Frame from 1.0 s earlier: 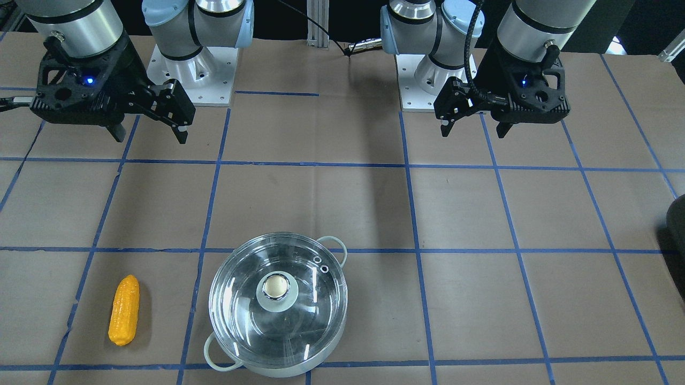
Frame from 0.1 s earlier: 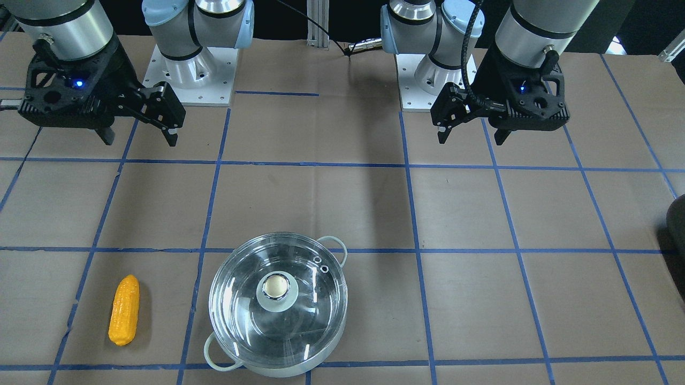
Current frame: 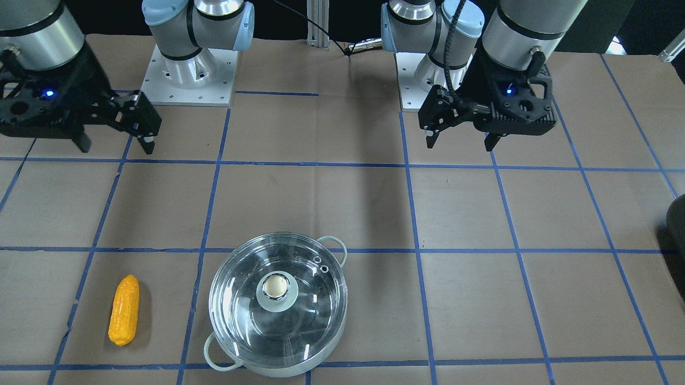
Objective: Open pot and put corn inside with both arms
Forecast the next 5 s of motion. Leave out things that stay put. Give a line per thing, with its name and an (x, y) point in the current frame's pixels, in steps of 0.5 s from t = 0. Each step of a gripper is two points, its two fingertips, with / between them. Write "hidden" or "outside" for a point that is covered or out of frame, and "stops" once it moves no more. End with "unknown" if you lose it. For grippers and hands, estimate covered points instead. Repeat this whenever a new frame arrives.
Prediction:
yellow corn cob: (124, 310) (124, 310) (124, 310) (124, 310) (124, 310) (145, 296) (165, 282) (200, 279) (256, 291) (288, 298) (288, 298)
glass pot lid with knob: (277, 296) (277, 296) (277, 296) (277, 296) (277, 296) (326, 291) (375, 285) (421, 288) (466, 301) (490, 311) (487, 316)
robot's left gripper: (483, 150)/(430, 147) (386, 218)/(330, 213) (315, 284)/(260, 280) (302, 293)/(250, 290) (304, 291)/(255, 289) (292, 289)/(264, 287) (322, 277)/(292, 275) (479, 278)/(450, 277) (506, 304)/(482, 303) (509, 306)/(487, 305) (521, 308)/(480, 306)
robot's right gripper: (152, 155)/(94, 153) (122, 244)/(69, 241) (140, 304)/(91, 309) (148, 312)/(104, 322) (139, 314)/(119, 318) (120, 285)/(99, 288) (137, 274)/(116, 276) (237, 285)/(216, 286) (297, 293)/(278, 294) (301, 307)/(283, 308) (303, 293)/(259, 297)

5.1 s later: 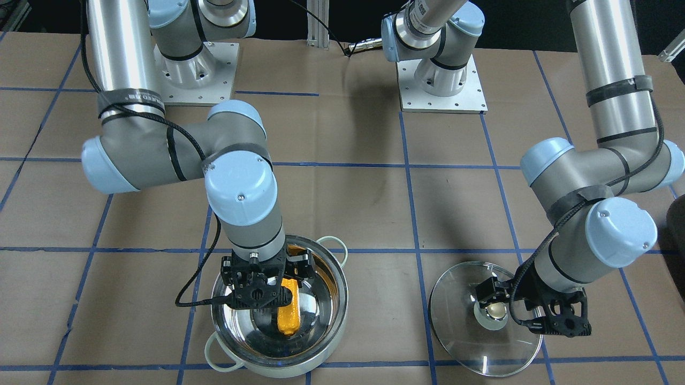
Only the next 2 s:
robot's left gripper: (522, 305)/(481, 303) (515, 249)/(467, 248) (477, 182)/(421, 176) (473, 169)/(418, 162) (488, 164)/(434, 159)
robot's right gripper: (299, 284)/(252, 287) (270, 234)/(215, 236) (206, 152)/(148, 151) (195, 132)/(138, 130) (193, 131)/(136, 129)

